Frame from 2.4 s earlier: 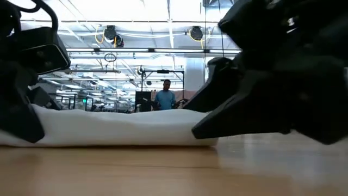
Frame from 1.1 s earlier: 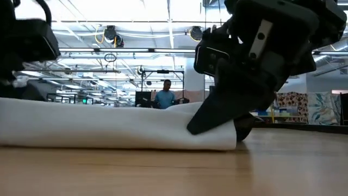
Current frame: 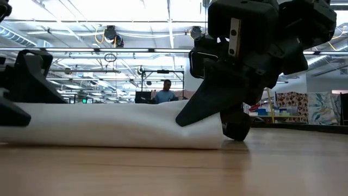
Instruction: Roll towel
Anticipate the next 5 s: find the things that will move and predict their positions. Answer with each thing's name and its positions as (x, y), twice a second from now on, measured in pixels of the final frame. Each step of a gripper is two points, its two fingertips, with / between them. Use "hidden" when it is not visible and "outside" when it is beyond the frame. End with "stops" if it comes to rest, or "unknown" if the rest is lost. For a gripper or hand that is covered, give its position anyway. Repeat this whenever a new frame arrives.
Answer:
white rolled towel: (109, 125) (110, 128) (116, 129) (113, 128) (109, 128) (106, 127) (110, 126) (114, 125) (117, 124) (120, 125) (125, 126)
robot's left gripper: (64, 106)/(25, 120) (73, 123)/(55, 134) (65, 144)/(63, 144) (63, 135)/(62, 134) (62, 130)/(61, 129) (65, 133)/(64, 131) (74, 137)/(69, 127) (82, 81)/(60, 55) (80, 97)/(35, 107) (92, 111)/(62, 134) (99, 129)/(85, 140)
robot's right gripper: (186, 141)/(186, 142) (186, 141)/(187, 142) (198, 135)/(196, 141) (228, 83)/(206, 81) (182, 123)/(178, 99) (173, 144)/(171, 131) (173, 145)/(173, 143) (170, 143)/(170, 143) (172, 148)/(173, 148) (173, 151)/(174, 152) (174, 154)/(175, 155)

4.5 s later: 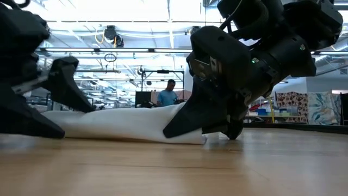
white rolled towel: (120, 125) (125, 126) (129, 124) (123, 127) (119, 129) (116, 129) (113, 128) (106, 127) (100, 126) (97, 127) (98, 129)
robot's left gripper: (92, 111)/(62, 134) (99, 129)/(85, 140) (97, 132)/(96, 132) (90, 114)/(88, 112) (84, 134)/(82, 133) (82, 133)/(80, 132) (84, 131)/(83, 130) (82, 117)/(65, 98) (61, 98)/(14, 84) (70, 113)/(22, 123) (51, 128)/(48, 128)
robot's right gripper: (173, 151)/(174, 152) (174, 154)/(175, 155) (189, 137)/(190, 140) (210, 96)/(206, 93) (191, 91)/(194, 89) (150, 130)/(169, 111) (163, 146)/(182, 133) (170, 146)/(177, 141) (171, 149)/(174, 147) (171, 151)/(175, 149) (162, 150)/(165, 147)

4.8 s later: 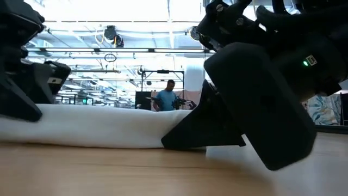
white rolled towel: (96, 127) (101, 131) (103, 130) (96, 131) (95, 127) (104, 118) (104, 128) stops
robot's left gripper: (57, 114)/(36, 117) (46, 136)/(45, 135) (43, 133)/(42, 132) (27, 133)/(26, 131) (30, 115)/(29, 113) (65, 100)/(65, 98) (55, 123)/(55, 121) (55, 126)/(53, 121) (58, 71)/(39, 48) (9, 89)/outside (51, 119)/outside
robot's right gripper: (169, 150)/(172, 147) (166, 159)/(171, 151) (199, 91)/(207, 102) (141, 100)/(159, 105) (147, 131)/(148, 129) (183, 83)/(181, 90) (135, 111)/(145, 112) (134, 131)/(135, 132) (136, 134)/(137, 134) (137, 135)/(137, 135) (140, 139)/(140, 139)

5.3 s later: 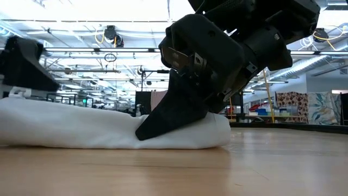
white rolled towel: (104, 128) (104, 130) (106, 128) (106, 128) (106, 128) (106, 128) (109, 128) (115, 128) (122, 127) stops
robot's left gripper: (55, 89)/outside (34, 116)/outside (58, 133)/(13, 158) (53, 131)/(18, 146) (29, 87)/outside (33, 108)/outside (59, 125)/(16, 154) (61, 139)/(30, 161) (64, 102)/(38, 115) (38, 86)/outside (70, 109)/(37, 136)
robot's right gripper: (140, 140)/(141, 140) (141, 141)/(141, 141) (141, 142)/(142, 142) (142, 142)/(142, 143) (141, 142)/(142, 143) (141, 142)/(142, 142) (141, 141)/(142, 142) (140, 132)/(143, 136) (153, 145)/(153, 146) (154, 147)/(154, 148) (155, 148)/(155, 149)

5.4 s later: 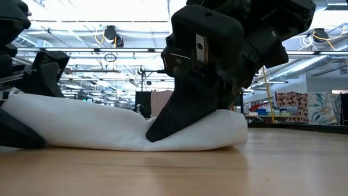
white rolled towel: (123, 128) (129, 123) (125, 126) (125, 129) (127, 130) (131, 131) (134, 128) (127, 129) (125, 130) (117, 130) (110, 129)
robot's left gripper: (76, 132)/(41, 159) (72, 98)/(46, 114) (32, 74)/outside (57, 106)/(7, 138) (72, 121)/(33, 149) (68, 140)/(53, 150) (67, 144)/(64, 145) (61, 139)/(59, 139) (60, 141)/(58, 141) (47, 142)/(46, 141) (48, 141)/(46, 141)
robot's right gripper: (155, 148)/(155, 149) (154, 147)/(155, 149) (155, 149)/(156, 149) (155, 148)/(155, 149) (152, 144)/(155, 149) (152, 127)/(157, 136) (218, 81)/(206, 87) (199, 103)/(190, 89) (184, 137)/(173, 124) (203, 128)/(186, 111) (196, 133)/(187, 118)

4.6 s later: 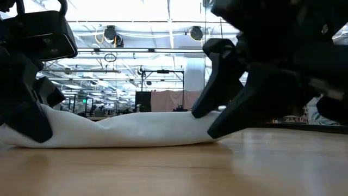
white rolled towel: (115, 130) (109, 129) (108, 129) (110, 129) (119, 130) (126, 130) (124, 129) (129, 129) (128, 128) (114, 127) (111, 128)
robot's left gripper: (47, 141)/(45, 141) (47, 141)/(45, 141) (45, 143)/(43, 143) (45, 144)/(43, 144) (40, 147)/(32, 147) (47, 104)/outside (71, 66)/(15, 65) (99, 116)/(82, 127) (85, 125)/(82, 125) (75, 135)/(74, 135) (70, 135)/(69, 134)
robot's right gripper: (207, 131)/(193, 115) (195, 133)/(186, 117) (192, 126)/(183, 108) (194, 145)/(187, 138) (216, 148)/(215, 150) (217, 153)/(217, 153) (211, 151)/(211, 151) (209, 148)/(209, 148) (210, 139)/(211, 143) (191, 89)/(185, 90) (178, 118)/(174, 106)

